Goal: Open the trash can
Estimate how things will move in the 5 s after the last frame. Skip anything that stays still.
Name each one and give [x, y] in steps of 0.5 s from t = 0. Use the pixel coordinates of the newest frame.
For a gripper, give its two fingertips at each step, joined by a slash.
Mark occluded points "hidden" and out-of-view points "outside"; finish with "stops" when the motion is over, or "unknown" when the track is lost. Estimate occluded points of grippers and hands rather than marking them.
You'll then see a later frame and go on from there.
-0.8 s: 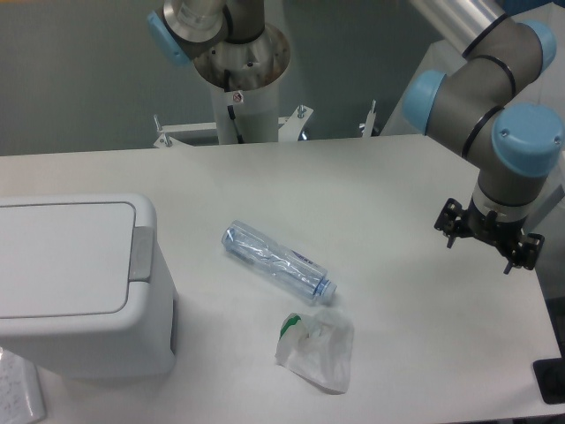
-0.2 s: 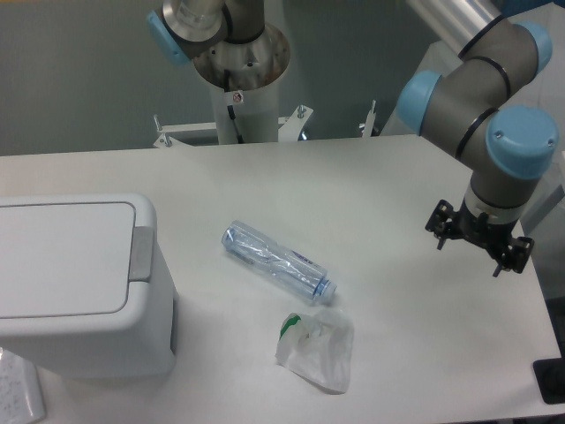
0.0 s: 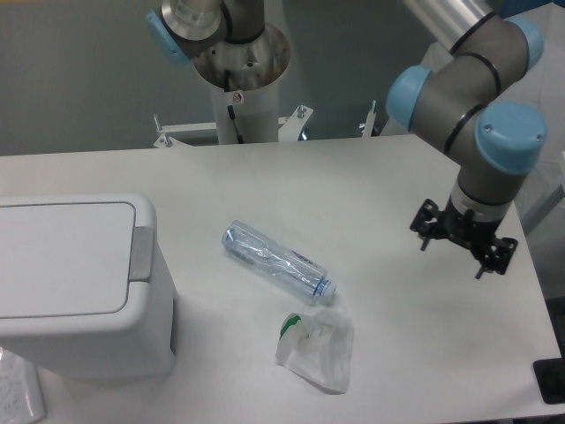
gripper: [484, 273]/[432, 247] [422, 279]/[368, 258] [350, 291]/[290, 277] [283, 279]/[218, 263] [215, 276]/[150, 253] [214, 279]/[150, 256] [211, 279]/[148, 256] [265, 276]/[200, 257] [341, 286]/[281, 271] [421, 279]/[363, 268] [459, 277]/[403, 264]

